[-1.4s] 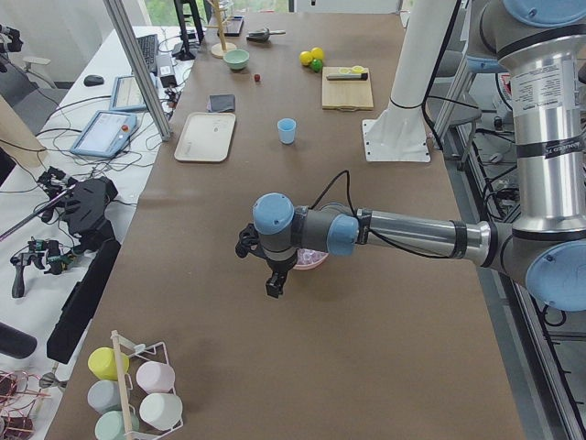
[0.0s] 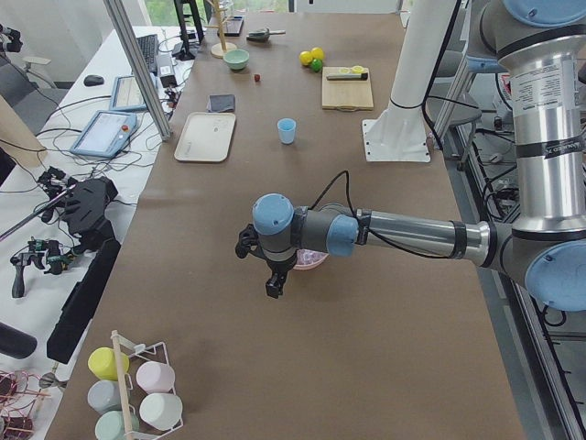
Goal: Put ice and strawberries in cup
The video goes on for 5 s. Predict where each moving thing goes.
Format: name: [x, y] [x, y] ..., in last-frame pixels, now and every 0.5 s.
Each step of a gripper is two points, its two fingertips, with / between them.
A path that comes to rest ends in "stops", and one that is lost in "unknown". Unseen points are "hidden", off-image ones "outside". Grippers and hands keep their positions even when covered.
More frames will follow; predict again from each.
robot's left gripper: [279, 292]/[292, 264] [279, 293]/[292, 265] [263, 276]/[279, 250] [240, 247]/[259, 224] [253, 246]/[274, 226] [275, 248]/[295, 229] [284, 243]/[303, 229] [289, 249]/[309, 238] [291, 255]/[309, 246] [294, 255]/[311, 247] [297, 259]/[312, 251]

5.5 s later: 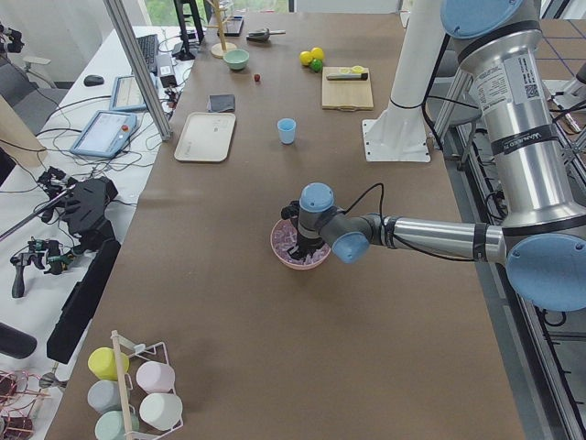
clear ice cube: [293, 257] [281, 241] [270, 222] [261, 181] hidden hidden [285, 127] hidden hidden hidden hidden
robot's left gripper: [302, 260]/[310, 256] [303, 252]/[309, 249] [285, 225]/[291, 221] [269, 175]/[273, 171] [282, 142]/[285, 137] [287, 130]/[289, 126] [288, 125]/[290, 121] [287, 125]/[289, 121] [286, 125]/[288, 121] [284, 129]/[292, 113] [279, 137]/[287, 119]

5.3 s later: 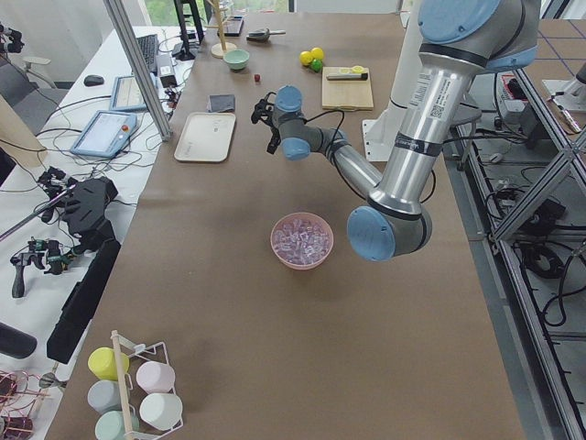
clear ice cube: [296, 252] [296, 252] [296, 252] [296, 252] [296, 252] [296, 252] [296, 252] [296, 252] [295, 252] [295, 252] [289, 222]
robot's left gripper: [273, 149]/[283, 131] [271, 177]/[284, 158] [282, 218]/[296, 198] [289, 248]/[303, 229] [295, 249]/[310, 233] [298, 250]/[308, 241] [299, 251]/[309, 242] [301, 252]/[311, 244] [304, 251]/[310, 246] [302, 253]/[307, 249] [294, 233]/[300, 228]

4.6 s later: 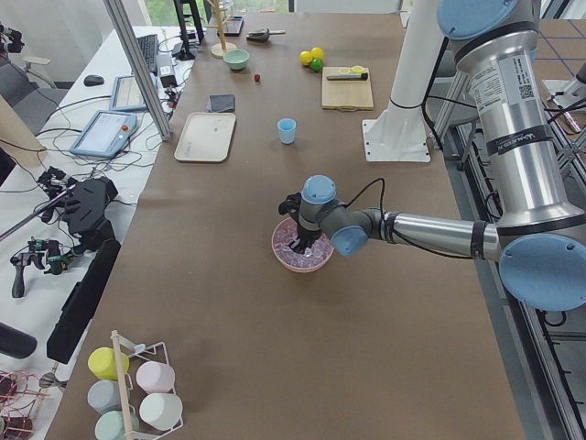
clear ice cube: [295, 252] [288, 214] [281, 177] [275, 140] [278, 134] [281, 128] [284, 122] hidden hidden hidden hidden
robot's left gripper: [301, 251]/[307, 247] [291, 226]/[297, 222] [275, 178]/[279, 172] [280, 137]/[283, 132] [281, 120]/[284, 114] [281, 117]/[283, 112] [283, 117]/[286, 112] [283, 119]/[285, 114] [280, 124]/[289, 109] [279, 133]/[289, 116] [279, 154]/[290, 139]

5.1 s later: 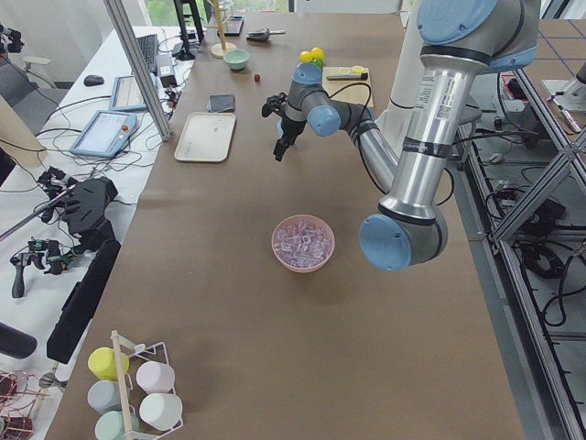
robot's left gripper: [277, 166]/[290, 152] [281, 210]/[297, 196] [288, 237]/[304, 219] [294, 245]/[309, 228] [301, 247]/[311, 236] [305, 247]/[315, 235] [309, 248]/[319, 236] [309, 250]/[318, 238] [306, 244]/[315, 233] [303, 244]/[311, 234] [303, 242]/[309, 235]

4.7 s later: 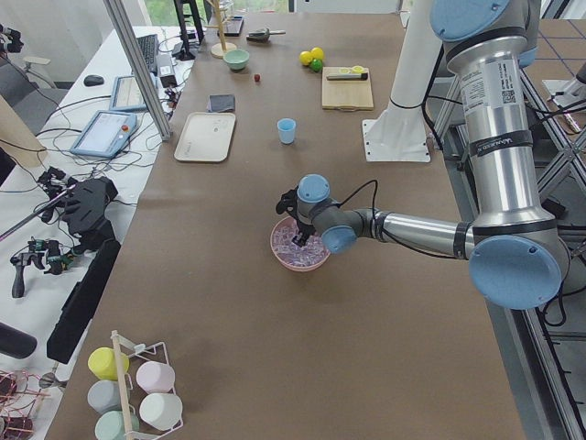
clear ice cube: [297, 245] [293, 242] [289, 239] [287, 236] hidden hidden [286, 126] [287, 124] [286, 123] [285, 123] hidden
robot's left gripper: [302, 244]/[310, 234] [303, 241]/[309, 234] [301, 239]/[307, 232] [293, 228]/[299, 221] [277, 190]/[282, 183] [274, 145]/[277, 136] [283, 126]/[284, 118] [286, 122]/[287, 115] [286, 121]/[287, 114] [284, 121]/[285, 114] [287, 124]/[289, 113]

